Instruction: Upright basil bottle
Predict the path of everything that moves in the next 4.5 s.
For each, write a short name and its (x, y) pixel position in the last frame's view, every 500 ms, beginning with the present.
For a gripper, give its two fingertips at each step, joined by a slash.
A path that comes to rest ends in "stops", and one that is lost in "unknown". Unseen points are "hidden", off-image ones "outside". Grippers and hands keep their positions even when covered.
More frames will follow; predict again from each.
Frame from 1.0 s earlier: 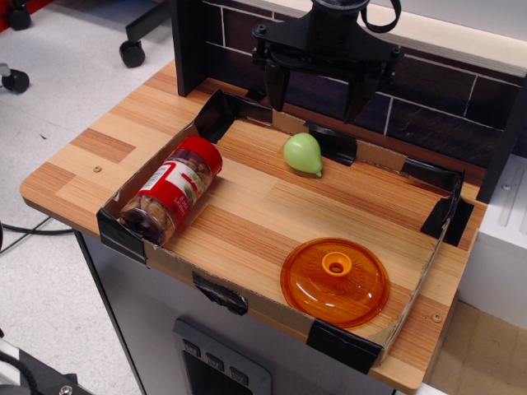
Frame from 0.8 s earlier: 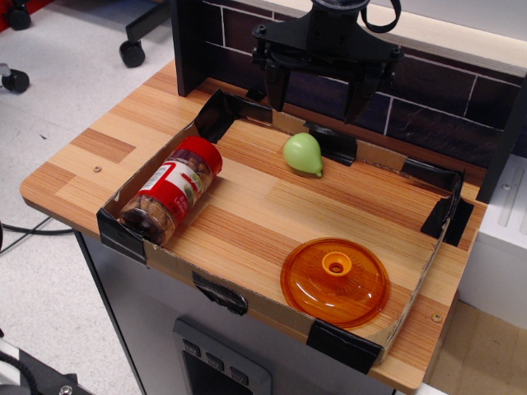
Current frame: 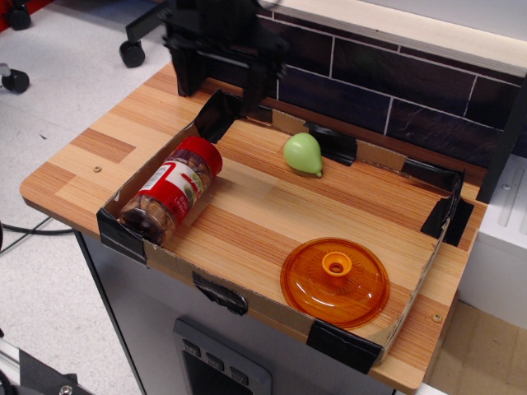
basil bottle with red cap: (171, 191) (171, 191) (171, 191) (175, 192) (182, 188) (191, 179) (203, 155) (215, 131) (211, 129) (216, 136)
black robot gripper: (189, 94)/(249, 110) (184, 110)/(243, 126) (177, 132)/(234, 150) (175, 154)/(230, 176) (179, 156)/(234, 178) (184, 148)/(239, 170) (189, 120)/(242, 141) (193, 92)/(246, 113) (188, 92)/(242, 112) (188, 54)/(247, 71)

